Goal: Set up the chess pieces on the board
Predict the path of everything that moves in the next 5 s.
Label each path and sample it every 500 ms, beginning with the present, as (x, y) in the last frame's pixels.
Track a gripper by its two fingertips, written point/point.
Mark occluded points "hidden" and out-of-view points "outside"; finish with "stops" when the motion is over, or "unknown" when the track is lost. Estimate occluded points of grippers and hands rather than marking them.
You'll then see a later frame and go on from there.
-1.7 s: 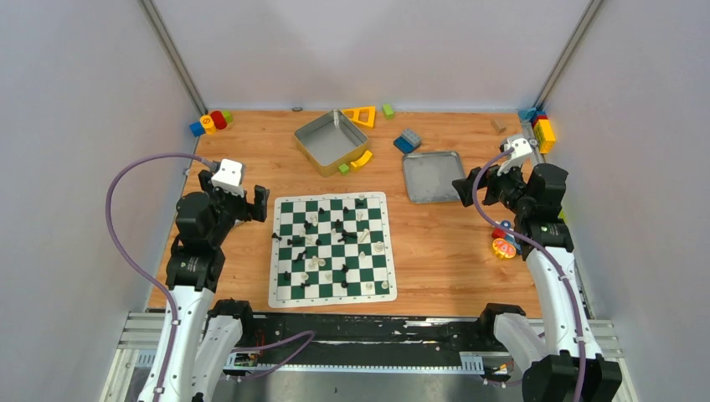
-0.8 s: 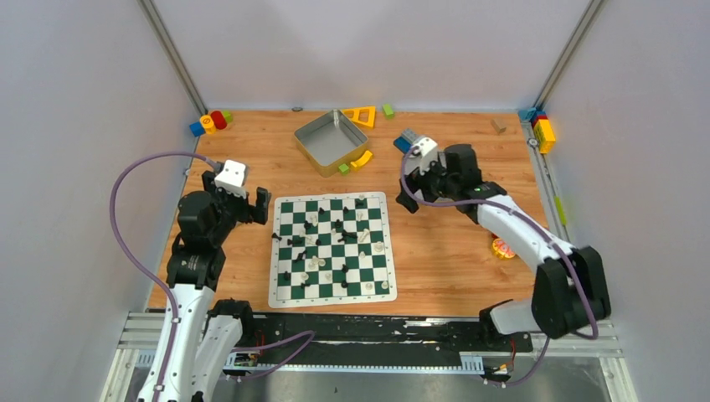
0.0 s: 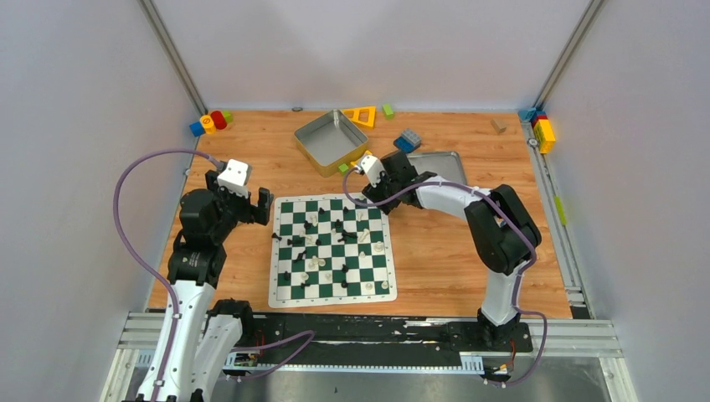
green and white chessboard: (332, 249) (337, 248) (342, 247) (351, 243) (355, 241) (356, 242) (356, 242) (356, 242) (356, 244) stops
black chess piece: (276, 237) (284, 231) (291, 224) (299, 222) (303, 221) (304, 220) (304, 220) (304, 220) (302, 227) (300, 234) (298, 241)
black chess pawn: (344, 268) (348, 267) (352, 267) (361, 263) (365, 261) (366, 262) (366, 262) hidden hidden hidden hidden
robot's right gripper: (378, 206)/(387, 194) (383, 209)/(390, 198) (398, 214)/(405, 203) (406, 211)/(413, 200) (413, 213)/(422, 199) (414, 232)/(426, 213) (389, 270)/(391, 249) (357, 277)/(355, 257) (339, 277)/(336, 260) (336, 284)/(332, 267) (336, 292)/(331, 275)

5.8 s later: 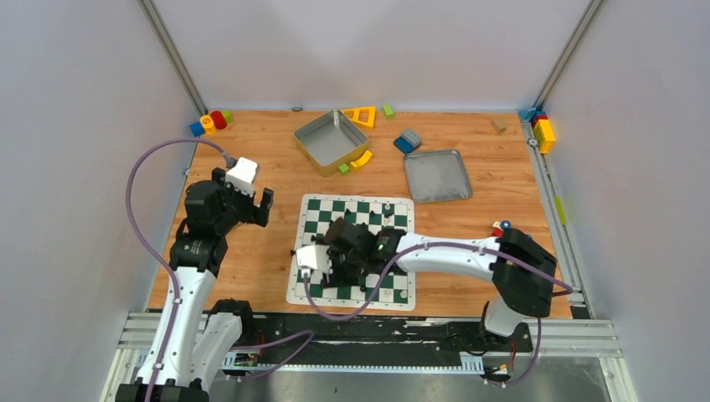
robot's left gripper: (240, 186)/(271, 199) (276, 209)/(290, 234) (301, 230)/(306, 254) (308, 256)/(311, 278) (310, 260)/(313, 276) (309, 268)/(311, 277) (306, 276)/(307, 279) (303, 269)/(305, 279) (302, 238)/(312, 267) (272, 217)/(292, 242) (268, 216)/(288, 239)
robot's right gripper: (337, 279)/(335, 257) (366, 226)/(371, 207) (383, 226)/(389, 211) (384, 228)/(390, 213) (384, 229)/(389, 214) (384, 232)/(389, 218) (385, 234)/(390, 221) (385, 235)/(390, 222) (371, 262)/(374, 245) (365, 276)/(368, 262) (363, 273)/(364, 267)

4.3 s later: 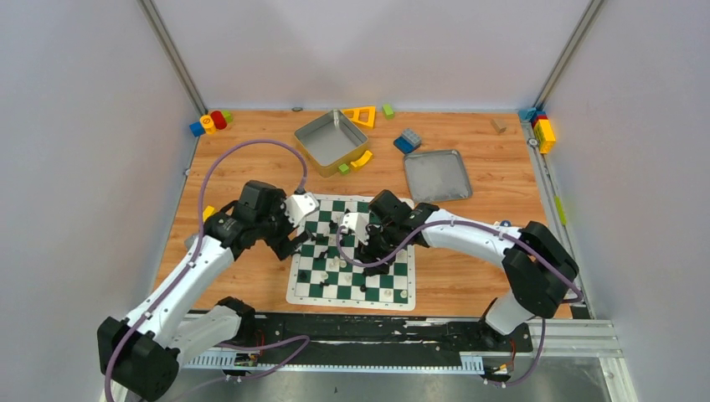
black chess pawn: (365, 271) hidden hidden hidden hidden hidden hidden hidden (314, 212) stops
robot's left gripper: (281, 220)/(298, 246) (268, 217)/(289, 239) (263, 214)/(285, 235) (223, 205)/(253, 214) (213, 207)/(245, 213) stops
robot's right gripper: (368, 274)/(370, 260) (363, 275)/(366, 263) (359, 263)/(359, 261) (313, 211)/(313, 210) (309, 215)/(309, 214) (312, 212)/(312, 210) (312, 213)/(312, 211) (314, 215)/(318, 202) (329, 218)/(334, 206) (332, 225)/(335, 216) (329, 222)/(331, 216)

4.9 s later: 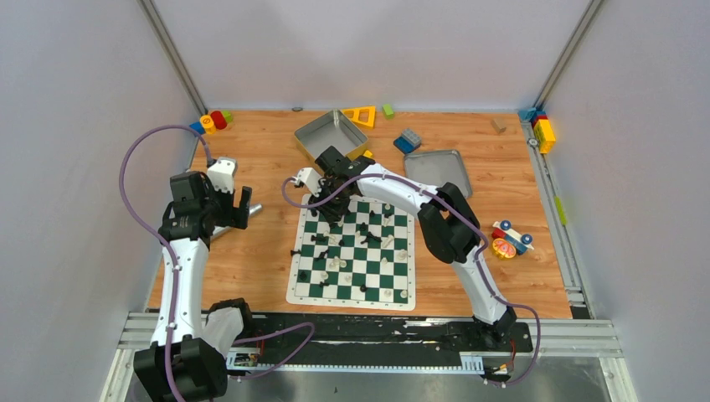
robot's left gripper: (215, 205)/(247, 212) (215, 205)/(247, 212) (213, 206)/(245, 212) (211, 206)/(244, 212) (211, 206)/(244, 211) (212, 205)/(244, 211) (225, 204)/(255, 213) (279, 226)/(288, 249) (293, 238)/(296, 259) stops
robot's right gripper: (329, 222)/(332, 216) (330, 220)/(330, 218) (314, 216)/(315, 214) (308, 225)/(309, 223) (309, 223)/(310, 221) (308, 230)/(311, 217) (337, 212)/(342, 200) (365, 221)/(370, 212) (373, 225)/(377, 216) stops

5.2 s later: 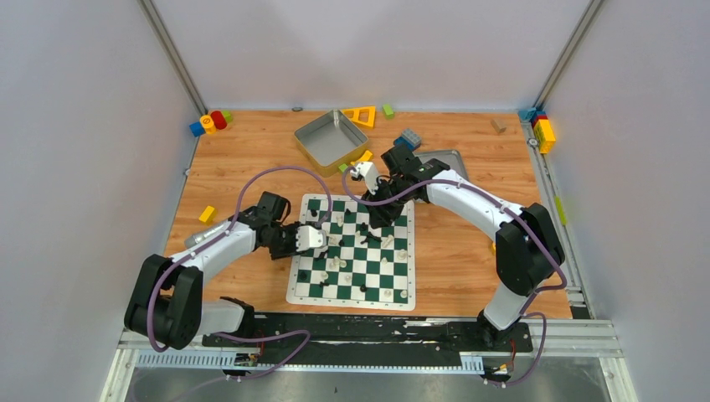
black chess piece: (297, 252) (295, 247) (306, 239) (321, 230) (322, 229) (321, 223) (318, 215) (315, 206) stops
robot's left gripper: (293, 245)/(294, 255) (292, 242)/(293, 247) (310, 230)/(312, 235) (318, 229)/(320, 233) (319, 229)/(320, 233) (314, 219)/(321, 239) (283, 212)/(300, 236) (262, 215)/(282, 238) stops
robot's right gripper: (373, 226)/(376, 219) (372, 227)/(376, 219) (347, 220)/(350, 215) (326, 223)/(328, 217) (321, 227)/(322, 225) (321, 223)/(321, 222) (313, 186)/(315, 184) (317, 194)/(318, 191) (314, 198)/(315, 195) stops

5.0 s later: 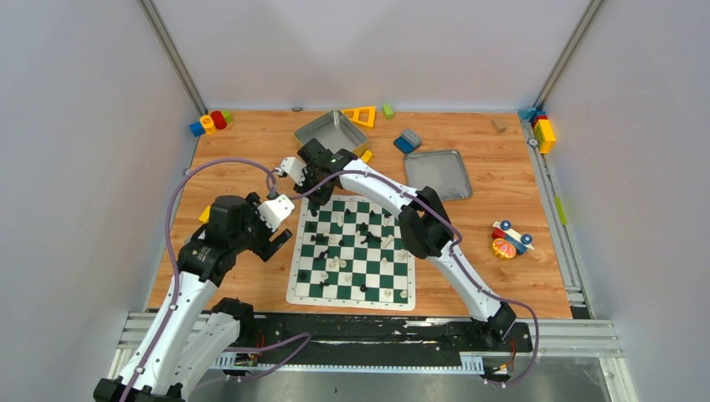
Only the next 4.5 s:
robot's left gripper: (259, 216)/(280, 239) (259, 216)/(280, 239) (259, 216)/(280, 239) (260, 215)/(281, 238) (279, 219)/(294, 244) (279, 216)/(295, 241) (262, 216)/(284, 234) (260, 215)/(283, 233) (259, 214)/(282, 232) (240, 207)/(266, 220)
robot's right gripper: (317, 203)/(318, 201) (317, 207)/(319, 202) (317, 209)/(320, 201) (317, 199)/(321, 190) (346, 207)/(352, 196) (369, 273)/(371, 260) (359, 292)/(358, 278) (361, 293)/(361, 283) (361, 289)/(361, 286) (320, 275)/(320, 272)

